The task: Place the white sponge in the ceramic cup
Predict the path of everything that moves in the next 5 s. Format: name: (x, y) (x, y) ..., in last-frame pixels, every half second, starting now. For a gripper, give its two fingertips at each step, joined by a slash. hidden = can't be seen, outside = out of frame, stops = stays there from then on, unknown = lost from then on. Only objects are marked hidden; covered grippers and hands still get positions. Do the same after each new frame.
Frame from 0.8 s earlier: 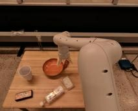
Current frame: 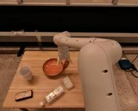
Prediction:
white sponge: (68, 83) (68, 83) (68, 83) (68, 83) (68, 83) (68, 83) (68, 83) (68, 83) (68, 84) (69, 82) (65, 76)
robot's right gripper: (58, 67)/(71, 64) (58, 67)/(71, 64) (58, 67)/(71, 64) (58, 67)/(71, 64) (59, 71)/(73, 67) (62, 79)/(75, 75) (62, 82)/(75, 78) (61, 83)/(74, 79) (63, 84)/(71, 81) (68, 80)/(69, 80) (67, 72)/(68, 72)

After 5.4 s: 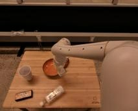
white sponge: (61, 70) (49, 71) (46, 71) (41, 71) (35, 71) (27, 70) (23, 70) (21, 70) (22, 70) (24, 70) (26, 71)
robot's right gripper: (58, 68)/(59, 68) (45, 70)/(45, 69) (42, 70)/(43, 69) (37, 71)/(38, 70) (30, 70)/(30, 69) (21, 70)/(22, 69) (16, 70)/(17, 69) (13, 73)/(15, 69) (12, 76)/(18, 64) (12, 76)/(20, 62) (14, 76)/(22, 62)

